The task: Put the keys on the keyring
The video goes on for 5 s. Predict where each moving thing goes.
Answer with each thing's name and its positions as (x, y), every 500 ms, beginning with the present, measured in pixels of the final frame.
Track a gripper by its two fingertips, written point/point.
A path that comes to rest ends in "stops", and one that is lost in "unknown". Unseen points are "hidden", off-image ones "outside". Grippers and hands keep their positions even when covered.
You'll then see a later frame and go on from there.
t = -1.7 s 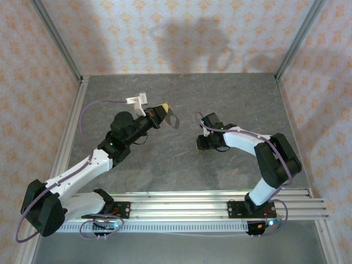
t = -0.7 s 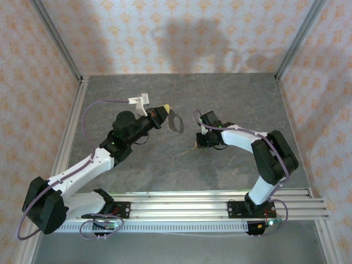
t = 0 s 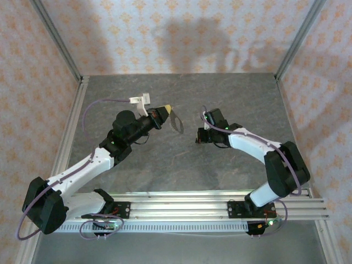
keyring with metal plate: (177, 122) (176, 122) (179, 123) (182, 126) (187, 128) (190, 129) (193, 127) (197, 126) stops
key with black tag: (197, 141) (197, 142) (200, 124) (201, 115) stops
robot's left gripper: (169, 106)/(169, 106) (169, 107)/(169, 107) (174, 106)/(174, 106) (180, 112)/(180, 112) (182, 114)/(182, 114) (190, 112)/(190, 112) (194, 113)/(194, 113) stops
robot's right gripper: (200, 136)/(200, 136) (199, 138)/(199, 138) (204, 118)/(204, 118) (205, 107)/(206, 107) (207, 109)/(207, 109) (206, 111)/(206, 111) (206, 112)/(206, 112) (202, 113)/(202, 113) (202, 112)/(202, 112) stops

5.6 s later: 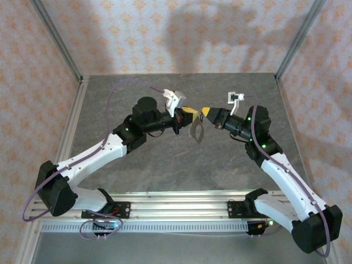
keyring with metal plate: (197, 129) (199, 125) (202, 121) (198, 115) (189, 109) (185, 107) (186, 105) (186, 104) (180, 99) (183, 100) (188, 103)
key with black tag: (201, 117) (202, 115) (203, 114) (200, 108) (193, 99) (191, 96) (191, 95) (191, 95) (190, 95) (191, 94) (193, 94)
robot's left gripper: (197, 113)/(197, 113) (198, 109)/(198, 109) (201, 106)/(201, 106) (196, 100)/(196, 100) (188, 90)/(188, 90) (188, 86)/(188, 86) (188, 84)/(188, 84) stops
robot's right gripper: (204, 109)/(204, 109) (204, 110)/(204, 110) (204, 111)/(204, 111) (217, 101)/(221, 102) (209, 86)/(212, 88) (197, 83)/(199, 84) (195, 86)/(197, 87) (196, 87)/(196, 87) (196, 89)/(196, 89) (193, 91)/(194, 91) (208, 87)/(210, 89)

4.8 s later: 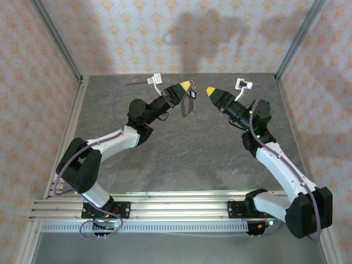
robot's left gripper: (188, 83)/(188, 83) (189, 83)/(189, 83) (189, 83)/(189, 83) (189, 83)/(189, 83) (189, 83)/(189, 83) (189, 83)/(189, 83) (181, 83)/(184, 82) (173, 70)/(178, 71) (184, 80)/(187, 82) (185, 82)/(187, 83) (186, 83)/(187, 84)
robot's right gripper: (208, 89)/(209, 90) (198, 84)/(200, 86) (193, 85)/(195, 86) (193, 85)/(194, 86) (193, 84)/(194, 85) (193, 84)/(193, 84) (196, 85)/(196, 85) (197, 81)/(197, 81) (191, 85)/(191, 85) stops

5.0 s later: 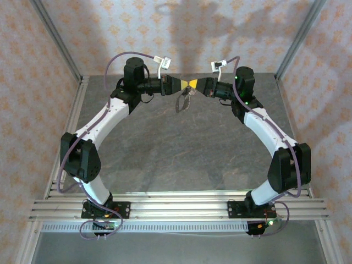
keyring with metal plate: (183, 101) (184, 101) (188, 102) (193, 101) (195, 101) (190, 102) (189, 103) (191, 105) (184, 101) (185, 101) (194, 108)
key with black tag: (189, 92) (189, 92) (191, 93) (193, 95) (196, 93) (197, 95) (198, 95) (197, 95) (193, 98) (191, 98) (196, 98)
robot's left gripper: (186, 83)/(187, 84) (187, 84)/(188, 85) (189, 84)/(189, 84) (187, 87)/(187, 87) (192, 86)/(192, 86) stops
robot's right gripper: (190, 84)/(190, 84) (190, 83)/(190, 83) (191, 83)/(191, 83) (208, 82)/(210, 84) (204, 92)/(207, 93) (199, 97)/(202, 97) (198, 98)/(202, 97) (196, 97)/(197, 96) (191, 101)/(191, 101) (188, 102)/(188, 102) (197, 101)/(201, 100)

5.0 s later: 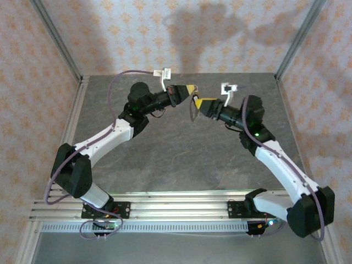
keyring with metal plate: (194, 108) (193, 105) (192, 103) (191, 103) (190, 104) (191, 102) (194, 98) (192, 98) (187, 102) (188, 100) (189, 99)
key with black tag: (196, 98) (195, 98) (195, 97) (195, 97) (195, 96) (195, 94) (195, 91) (194, 90) stops
robot's left gripper: (193, 86)/(193, 87) (192, 86)/(193, 86) (192, 86)/(192, 86) (192, 86)/(192, 86) (192, 85)/(192, 85) (192, 85)/(192, 85) (182, 78)/(187, 79) (181, 71)/(186, 73) (187, 75)/(189, 76) (188, 77)/(189, 78) (189, 81)/(191, 82)
robot's right gripper: (197, 101)/(200, 101) (204, 86)/(207, 87) (198, 83)/(199, 84) (196, 85)/(196, 85) (196, 87)/(196, 87) (196, 87)/(196, 87) (198, 81)/(198, 81) (195, 78)/(195, 78) stops

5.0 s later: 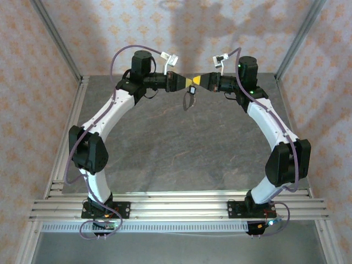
keyring with metal plate: (189, 99) (190, 98) (187, 96) (189, 97) (192, 99) (196, 102) (192, 97) (191, 97) (191, 98) (187, 95) (184, 93)
robot's right gripper: (194, 80)/(194, 80) (195, 80)/(195, 80) (195, 80)/(195, 80) (195, 80)/(195, 80) (195, 80)/(195, 80) (203, 77)/(205, 78) (211, 91)/(214, 92) (196, 94)/(200, 94) (192, 91)/(196, 91) (193, 91)/(193, 91) (185, 95)/(185, 95)

